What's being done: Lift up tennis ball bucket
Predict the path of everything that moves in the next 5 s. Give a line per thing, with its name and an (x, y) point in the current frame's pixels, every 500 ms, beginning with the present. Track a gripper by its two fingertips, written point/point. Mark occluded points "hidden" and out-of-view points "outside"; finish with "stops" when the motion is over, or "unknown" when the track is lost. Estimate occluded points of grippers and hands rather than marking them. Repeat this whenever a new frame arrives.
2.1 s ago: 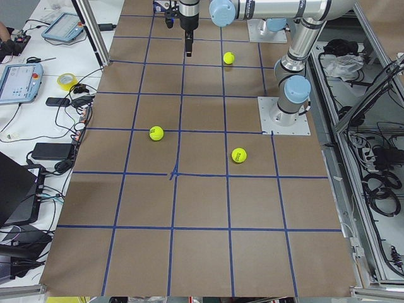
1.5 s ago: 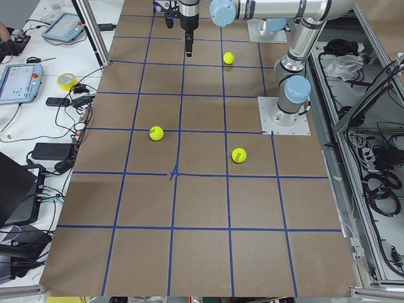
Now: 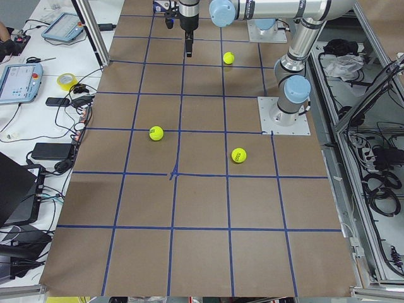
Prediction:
white and blue tennis ball can: (167, 7) (167, 7) (167, 7) (167, 7) (167, 7) (166, 7) (163, 5) (162, 13) (160, 26) (161, 40) (166, 53)
robot's left gripper: (189, 57)/(189, 44) (189, 57)/(189, 44) (189, 57)/(189, 44) (189, 57)/(189, 44) (189, 57)/(189, 44) (189, 57)/(189, 44) (189, 58)/(189, 44) (188, 58)/(189, 44) (187, 59)/(187, 46) (186, 63)/(185, 49) (185, 67)/(184, 53)
robot's right gripper: outside (167, 5)/outside (168, 11)/(169, 4) (170, 14)/(171, 7) (169, 14)/(170, 7) (169, 13)/(170, 8) (166, 10)/(166, 4) (164, 16)/(163, 11) (165, 33)/(161, 27) (169, 47)/(160, 42) (175, 60)/(163, 57)

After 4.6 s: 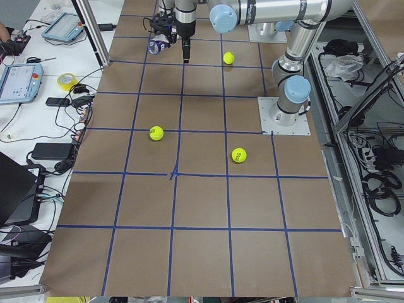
white and blue tennis ball can: (161, 42) (166, 55) (172, 67) (173, 72) (173, 74) (173, 74) (178, 74) (183, 73) stops
robot's left gripper: (186, 64)/(185, 50) (185, 67)/(184, 53) (186, 68)/(184, 54) (186, 70)/(184, 56) (186, 71)/(184, 57) (186, 71)/(184, 57) (182, 73)/(181, 59) (173, 76)/(172, 60) (174, 78)/(172, 62) (179, 80)/(177, 64) (186, 81)/(183, 66)
robot's right gripper: (169, 48)/(160, 44) (176, 62)/(164, 59) (179, 71)/(168, 69) (180, 74)/(168, 73) (182, 76)/(168, 74) (178, 64)/(163, 61) (173, 29)/(158, 25) outside outside outside outside

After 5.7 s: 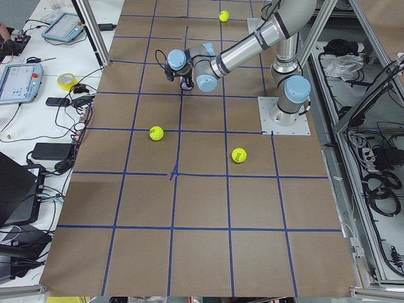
robot's left gripper: (191, 83)/(188, 68) (190, 85)/(187, 70) (191, 85)/(187, 70) (190, 81)/(187, 70) (184, 74)/(184, 74) (182, 73)/(182, 72) (187, 79)/(182, 66) (191, 78)/(186, 63) (192, 77)/(187, 63) (190, 77)/(186, 63) (188, 78)/(184, 64)

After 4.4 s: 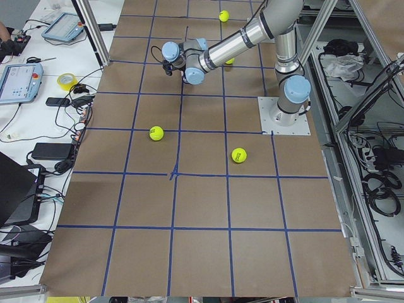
white and blue tennis ball can: hidden hidden hidden hidden hidden hidden hidden (170, 69) (164, 67) (156, 65) (155, 67)
robot's left gripper: (190, 77)/(186, 63) (189, 78)/(184, 63) (189, 78)/(185, 64) (189, 77)/(185, 63) (188, 73)/(186, 68) (183, 69)/(182, 67) (174, 66)/(174, 66) (165, 61)/(165, 61) (160, 58)/(160, 58) (153, 53)/(153, 53) (150, 54)/(150, 54)

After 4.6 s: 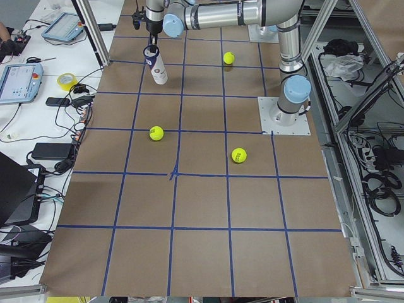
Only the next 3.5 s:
robot's left gripper: (153, 53)/(153, 53) (149, 54)/(149, 54) (151, 56)/(151, 55) (152, 57)/(153, 46) (158, 47)/(158, 36) (164, 50)/(164, 38) (173, 58)/(172, 45) (179, 62)/(178, 49)

